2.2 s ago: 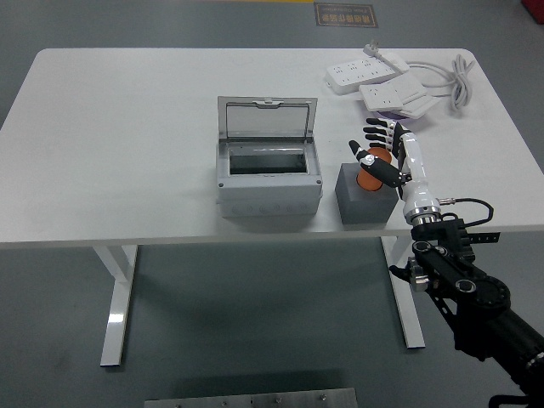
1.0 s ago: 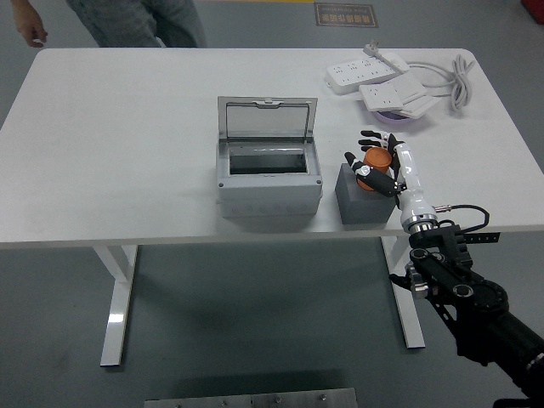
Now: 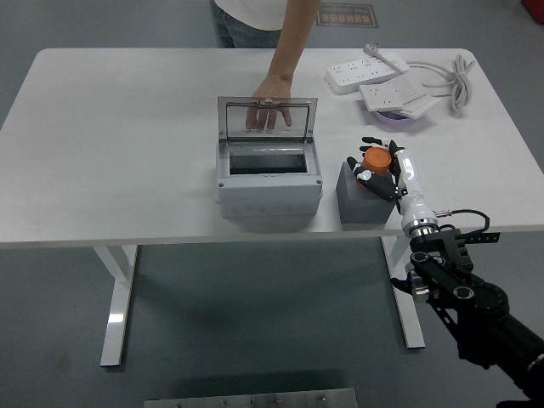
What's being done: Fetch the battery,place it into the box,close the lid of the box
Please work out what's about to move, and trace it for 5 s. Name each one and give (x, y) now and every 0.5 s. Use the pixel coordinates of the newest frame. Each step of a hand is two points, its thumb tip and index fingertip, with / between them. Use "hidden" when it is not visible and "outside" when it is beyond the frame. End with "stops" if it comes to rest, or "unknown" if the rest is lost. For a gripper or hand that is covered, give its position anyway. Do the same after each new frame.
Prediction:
orange cylindrical battery: (374, 169) (375, 169) (375, 169) (374, 171) (374, 173) (373, 174) (371, 174) (372, 168) (374, 159) (371, 149) (361, 138)
five-fingered robot hand: (349, 158)/(362, 139) (358, 155)/(362, 142) (362, 153)/(361, 144) (361, 154)/(359, 145) (358, 155)/(356, 147) (357, 155)/(354, 148) (355, 153)/(352, 146) (355, 146)/(353, 140) (357, 135)/(354, 129) (352, 125)/(349, 117) (338, 116)/(336, 107)
human hand on the left: outside (208, 10)/(200, 11) (188, 18)/(181, 19) (198, 67)/(188, 88) (229, 126)/(214, 173) (236, 128)/(214, 173) (237, 128)/(213, 173) (238, 128)/(212, 174) stops
human hand on the right: (252, 112)/(248, 129) (250, 113)/(246, 133) (266, 108)/(270, 122) (286, 112)/(302, 138) (298, 122)/(324, 168) (292, 125)/(324, 169) stops

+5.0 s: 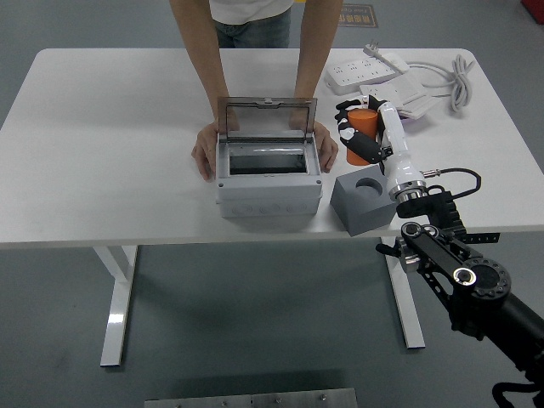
orange cylindrical battery: (361, 138) (332, 126) (317, 120) (300, 130) (278, 145) (275, 146) (281, 145) stops
five-fingered robot hand: (338, 116)/(336, 107) (304, 113)/(297, 107) (287, 115)/(282, 111) (271, 127)/(266, 126) (249, 146)/(244, 145) (246, 148)/(241, 147) (252, 146)/(248, 144) (253, 145)/(249, 143) (252, 147)/(248, 145) (252, 149)/(246, 144) (252, 147)/(243, 136)

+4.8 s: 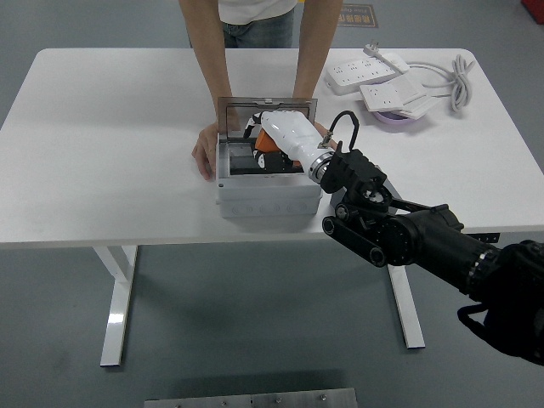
orange cylindrical battery: (280, 147) (280, 148) (279, 155) (277, 170) (277, 176) stops
transparent box lid: (267, 118) (267, 119) (267, 121) (267, 121) (267, 121) (267, 121) (267, 121) (267, 121) (267, 122) (267, 123) (267, 140)
five-fingered robot hand: (252, 147)/(244, 137) (252, 148)/(243, 135) (248, 153)/(243, 136) (235, 162)/(242, 135) (242, 141)/(250, 110) (257, 94)/(271, 67) (251, 90)/(270, 73) (242, 90)/(264, 76) (235, 111)/(258, 93) (231, 112)/(256, 91) (233, 119)/(257, 107)
human hand on the right: (292, 127)/(325, 170) (292, 127)/(325, 170) (292, 128)/(325, 170) (292, 128)/(325, 170) (292, 128)/(325, 170) (291, 128)/(325, 170) (291, 129)/(325, 170) (291, 129)/(325, 171) (304, 132)/(325, 172) stops

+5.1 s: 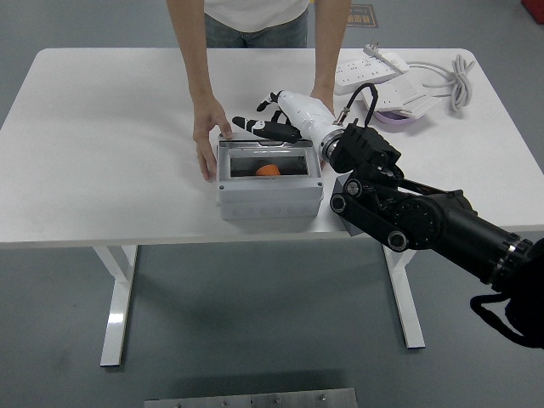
transparent box lid: (267, 143) (269, 160) stops
five-fingered robot hand: (233, 120)/(257, 110) (237, 123)/(261, 113) (307, 95)/(309, 83) (420, 60)/(392, 49) (504, 48)/(492, 48) (502, 71)/(506, 65) (492, 93)/(495, 81) (479, 116)/(478, 95) (453, 121)/(450, 94) (431, 123)/(428, 102) (439, 124)/(445, 101)
human hand on the left: (230, 137)/(210, 179) (228, 135)/(209, 175) (165, 44)/(163, 54) outside outside outside outside outside outside outside outside
human hand on the right: (306, 134)/(322, 171) (306, 133)/(322, 170) (297, 94)/(314, 110) outside outside outside outside outside outside outside outside

